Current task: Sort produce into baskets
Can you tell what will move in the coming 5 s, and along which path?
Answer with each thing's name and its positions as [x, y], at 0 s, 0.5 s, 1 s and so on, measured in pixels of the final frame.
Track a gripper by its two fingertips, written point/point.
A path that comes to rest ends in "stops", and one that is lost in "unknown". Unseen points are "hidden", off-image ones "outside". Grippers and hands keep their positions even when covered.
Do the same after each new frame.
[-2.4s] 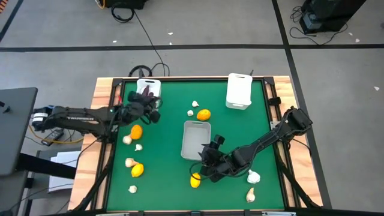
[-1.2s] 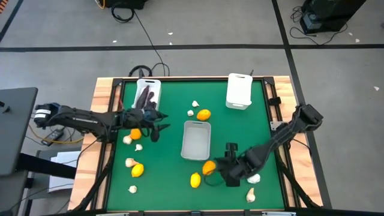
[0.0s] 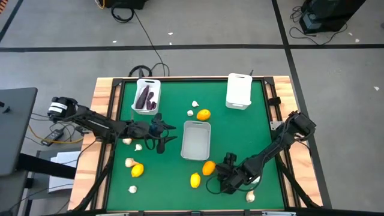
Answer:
orange citrus fruit: [209, 168] [205, 169] [203, 169] [202, 169] [207, 167] [216, 136] [228, 100] hidden [243, 100] stops
robot's left gripper: [177, 129]/[178, 137] [177, 130]/[178, 138] [177, 131]/[178, 139] [177, 131]/[178, 139] [177, 133]/[177, 141] [178, 129]/[179, 138] [176, 120]/[178, 128] [175, 119]/[178, 127] [175, 118]/[177, 126] [175, 107]/[177, 114] [175, 105]/[177, 112]
robot's right gripper: [218, 179]/[221, 166] [212, 176]/[214, 163] [205, 179]/[207, 163] [203, 176]/[205, 164] [207, 174]/[209, 164] [213, 143]/[218, 133] [227, 103]/[235, 96] [236, 93]/[244, 87] [229, 95]/[240, 86] [212, 102]/[215, 89] [207, 115]/[205, 104]

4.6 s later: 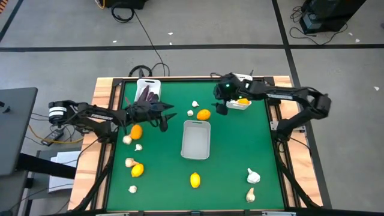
orange citrus fruit: [203, 115] [204, 110] [205, 106] [205, 102] hidden [235, 88] [235, 87] [236, 85] stops
orange citrus fruit: [136, 132] [136, 132] [136, 132] [136, 132] [136, 132] [136, 132] [136, 132] [136, 132] [136, 133] [136, 133] [152, 122]
robot's left gripper: [175, 106]/[177, 113] [175, 105]/[177, 112] [174, 106]/[177, 113] [174, 106]/[176, 112] [173, 106]/[176, 113] [170, 102]/[174, 109] [162, 110]/[166, 117] [144, 117]/[150, 122] [136, 125]/[143, 130] [134, 131]/[143, 137] [146, 125]/[152, 130]
robot's right gripper: [211, 106]/[213, 93] [206, 117]/[203, 105] [203, 120]/[201, 110] [205, 106]/[206, 99] [228, 87]/[234, 80] [230, 87]/[239, 79] [213, 95]/[221, 86] [204, 104]/[210, 94] [204, 105]/[209, 94] [203, 107]/[208, 96] [203, 108]/[207, 97]

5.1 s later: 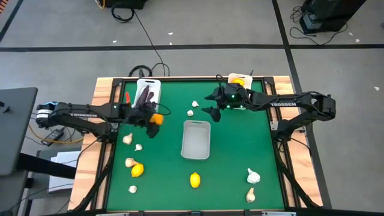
orange citrus fruit: [156, 119] [179, 111] [185, 110] [189, 109] hidden [236, 98] hidden hidden hidden hidden hidden
beige garlic bulb: [127, 139] [127, 139] [127, 139] [127, 139] [127, 139] [127, 139] hidden hidden hidden hidden [167, 121]
robot's left gripper: [154, 119]/[160, 126] [179, 106]/[183, 116] [188, 106]/[191, 116] [181, 105]/[186, 117] [172, 114]/[176, 127] [168, 117]/[172, 130] [145, 122]/[151, 133] [129, 131]/[135, 140] [127, 136]/[133, 145] [125, 136]/[128, 143] [146, 126]/[149, 130]
robot's right gripper: [201, 110]/[204, 99] [189, 118]/[190, 107] [185, 117]/[186, 104] [190, 108]/[193, 100] [221, 94]/[229, 87] [227, 93]/[237, 87] [223, 91]/[234, 83] [212, 97]/[221, 89] [211, 100]/[220, 91] [211, 100]/[220, 90] [203, 109]/[208, 99]

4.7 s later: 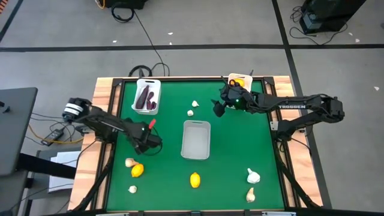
beige garlic bulb: hidden [167, 121] [182, 123] [185, 123] [191, 119] [199, 125] [202, 141] [202, 145] stops
robot's left gripper: [131, 134]/[133, 138] [164, 122]/[166, 127] [184, 120]/[185, 125] [185, 119]/[186, 125] [180, 117]/[183, 125] [179, 122]/[182, 131] [182, 120]/[184, 129] [183, 108]/[185, 117] [181, 100]/[183, 108] stops
robot's right gripper: [211, 100]/[219, 91] [195, 116]/[198, 105] [189, 122]/[189, 112] [189, 123]/[188, 116] [191, 117]/[191, 117] [203, 122]/[203, 121] [199, 116]/[201, 110] [198, 105]/[200, 99] [194, 104]/[195, 98] [193, 106]/[194, 101] [195, 104]/[195, 102]

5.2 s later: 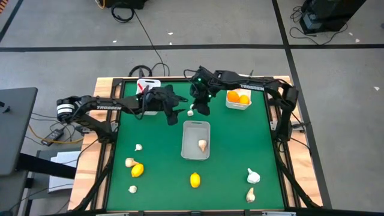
beige garlic bulb: [202, 145] [202, 145] [202, 145] [202, 145] [202, 145] [203, 145] [203, 145] [203, 145] [203, 145] [203, 145] [192, 145]
small white garlic: [193, 107] [191, 117] [197, 129] [192, 137] [193, 137] [194, 137] [195, 137] [195, 137] [195, 137] [196, 137] [191, 136]
small white garlic: [190, 113] [190, 113] [190, 113] [190, 113] [190, 113] [190, 113] [189, 108] [190, 111] [194, 131] hidden hidden
gray basket: [196, 140] [196, 140] [196, 140] [196, 140] [196, 140] [197, 140] [197, 140] [197, 140] [197, 140] [196, 140] [188, 139]
robot's left gripper: [185, 100]/[186, 109] [192, 113]/[190, 123] [189, 113]/[188, 122] [182, 101]/[184, 110] [186, 105]/[187, 114] [192, 109]/[192, 117] [190, 104]/[191, 107] [193, 111]/[193, 116] [197, 129]/[196, 134] [196, 125]/[195, 134] [191, 122]/[191, 131]
robot's right gripper: [192, 109]/[192, 107] [191, 120]/[190, 118] [197, 133]/[197, 129] [191, 119]/[191, 111] [197, 109]/[199, 102] [197, 112]/[198, 105] [198, 113]/[199, 106] [203, 121]/[203, 115] [216, 120]/[218, 114] [215, 137]/[217, 131] [209, 131]/[212, 124]

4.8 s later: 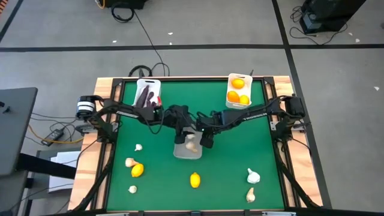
yellow lemon: [137, 170] [137, 170] [137, 170] hidden [137, 170] [139, 170] [161, 167] [184, 152] [189, 141] [197, 123] [219, 97]
robot's left gripper: [196, 124]/[195, 133] [185, 123]/[185, 133] [166, 147]/[167, 158] [147, 163]/[151, 172] [136, 166]/[141, 174] [138, 166]/[141, 173] [159, 164]/[161, 173] [182, 148]/[184, 157] [190, 136]/[192, 145] [186, 123]/[190, 134] [182, 125]/[186, 138]
robot's right gripper: [204, 135]/[206, 129] [220, 132]/[223, 126] [218, 147]/[221, 140] [213, 162]/[215, 154] [213, 164]/[215, 156] [209, 164]/[211, 156] [199, 168]/[199, 159] [194, 163]/[193, 150] [189, 145]/[190, 131] [188, 130]/[191, 123] [215, 95]/[221, 91]

